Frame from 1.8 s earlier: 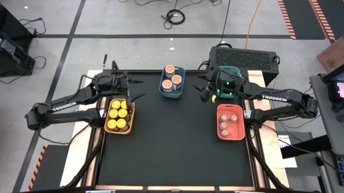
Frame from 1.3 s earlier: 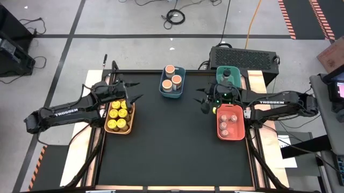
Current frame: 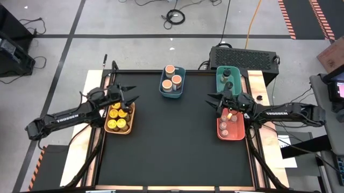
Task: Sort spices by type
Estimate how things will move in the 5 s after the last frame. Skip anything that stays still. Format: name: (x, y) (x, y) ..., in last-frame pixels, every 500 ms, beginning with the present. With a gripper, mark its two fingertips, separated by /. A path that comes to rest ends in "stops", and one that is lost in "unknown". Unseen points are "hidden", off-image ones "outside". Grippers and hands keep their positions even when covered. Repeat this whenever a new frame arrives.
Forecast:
left gripper: (137, 86)/(139, 96) (131, 85)/(134, 94) stops
right gripper: (207, 94)/(205, 100) (207, 94)/(205, 100) (207, 94)/(205, 101) (209, 94)/(207, 97) (211, 97)/(209, 98) (212, 101)/(212, 102) stops

